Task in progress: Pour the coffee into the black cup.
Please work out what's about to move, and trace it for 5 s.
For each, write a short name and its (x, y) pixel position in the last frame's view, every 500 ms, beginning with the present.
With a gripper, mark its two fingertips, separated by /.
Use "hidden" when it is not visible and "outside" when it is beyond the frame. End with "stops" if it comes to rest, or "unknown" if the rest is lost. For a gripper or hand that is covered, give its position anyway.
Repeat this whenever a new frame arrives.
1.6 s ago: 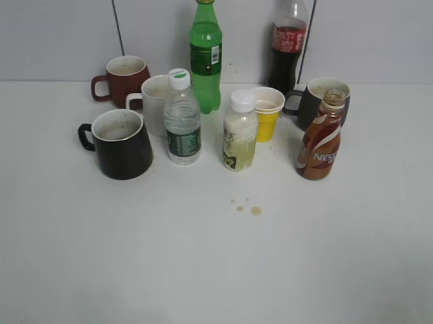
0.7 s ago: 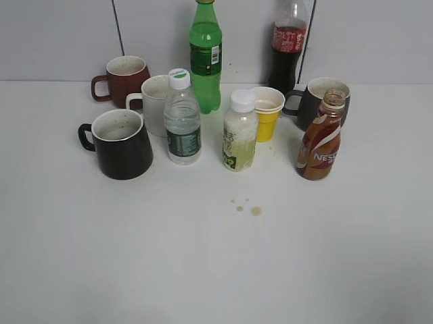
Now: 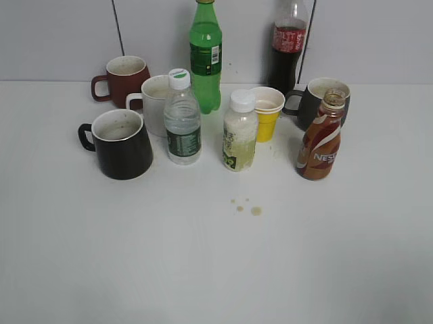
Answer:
black mug with white interior: (120, 144) (120, 144) (120, 144) (120, 144) (120, 144) (120, 144) (120, 143) (121, 142) (123, 142) (124, 140) (131, 133)
robot's left gripper: outside outside outside outside outside (39, 140)/(61, 144) (69, 132)/(87, 137) (84, 125)/(101, 130) (87, 122)/(103, 128) (86, 119)/(103, 126) (103, 112)/(114, 118)
robot's right gripper: outside outside outside outside (403, 105)/outside (373, 117)/(415, 111) (350, 141)/(388, 133) (346, 138)/(383, 129) stops

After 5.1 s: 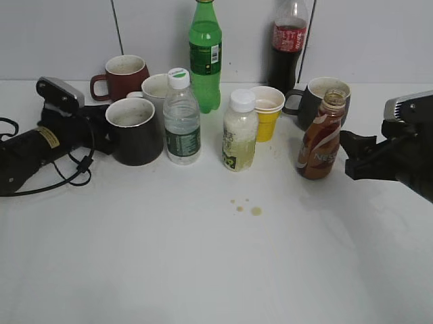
black mug with white interior: (133, 132) (126, 137) (116, 138) (114, 131) (134, 128) (173, 144) (198, 156) (223, 152) (229, 154) (231, 158) (232, 161)
brown Nescafe coffee bottle: (321, 138) (321, 138) (321, 138) (322, 138) (322, 137) (322, 123) (312, 71) (290, 69) (284, 71) (281, 75) (280, 77)
robot's left gripper: (108, 111)/(116, 116) (110, 110)/(113, 111) (91, 115)/(93, 116) (77, 96)/(79, 96) (111, 95)/(113, 96) (148, 106)/(150, 107) (176, 120)/(177, 121) (197, 112)/(199, 113) (204, 115)/(206, 117) stops
robot's right gripper: (346, 137)/(383, 129) (338, 146)/(373, 136) (330, 153)/(368, 143) (310, 174)/(344, 165) (297, 153)/(327, 147) (295, 147)/(321, 141) (291, 89)/(317, 67) (267, 84)/(284, 51) (271, 83)/(281, 47) (273, 82)/(280, 47) (275, 82)/(278, 47)

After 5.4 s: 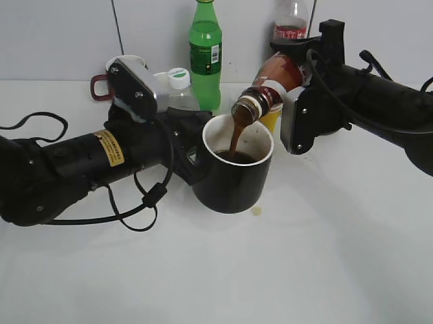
black mug with white interior: (232, 163) (232, 169) (232, 171) (232, 172) (231, 172) (231, 165) (188, 146) (162, 142) (141, 141) (120, 140) (116, 141)
brown Nescafe coffee bottle: (279, 80) (277, 80) (276, 79) (276, 78) (280, 72) (295, 55) (316, 50) (328, 74) (339, 104) (349, 134) (344, 135)
robot's left gripper: (209, 120)/(211, 121) (210, 126)/(211, 127) (210, 127)/(212, 128) (210, 127)/(212, 129) (209, 129)/(211, 130) (209, 121)/(211, 123) (158, 111)/(160, 112) (74, 107)/(77, 107) (76, 136)/(78, 136) (81, 127)/(83, 128) (77, 132)/(82, 133)
robot's right gripper: (275, 81)/(277, 47) (275, 76)/(276, 43) (276, 72)/(275, 40) (276, 70)/(276, 38) (276, 69)/(280, 34) (279, 67)/(295, 31) (293, 59)/(324, 40) (322, 134)/(354, 128) (329, 153)/(361, 148) (325, 160)/(356, 155) (325, 159)/(355, 153)

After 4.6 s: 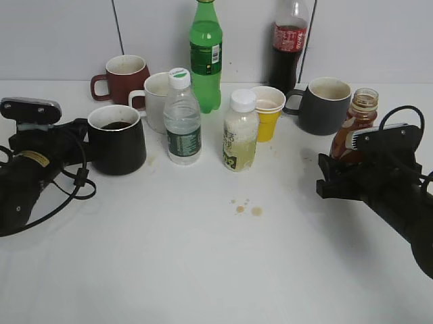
brown Nescafe coffee bottle: (351, 140) (342, 134) (333, 129) (329, 133) (325, 137) (321, 140) stops
robot's left gripper: (80, 126)/(82, 127) (74, 134)/(83, 135) (61, 135)/(78, 137) (40, 135)/(59, 137) (22, 128)/(41, 128) outside outside outside stops
robot's right gripper: (325, 160)/(356, 155) (324, 157)/(355, 151) (310, 146)/(338, 140) (296, 162)/(327, 155) (308, 180)/(343, 174) (351, 191)/(392, 182) outside outside stops

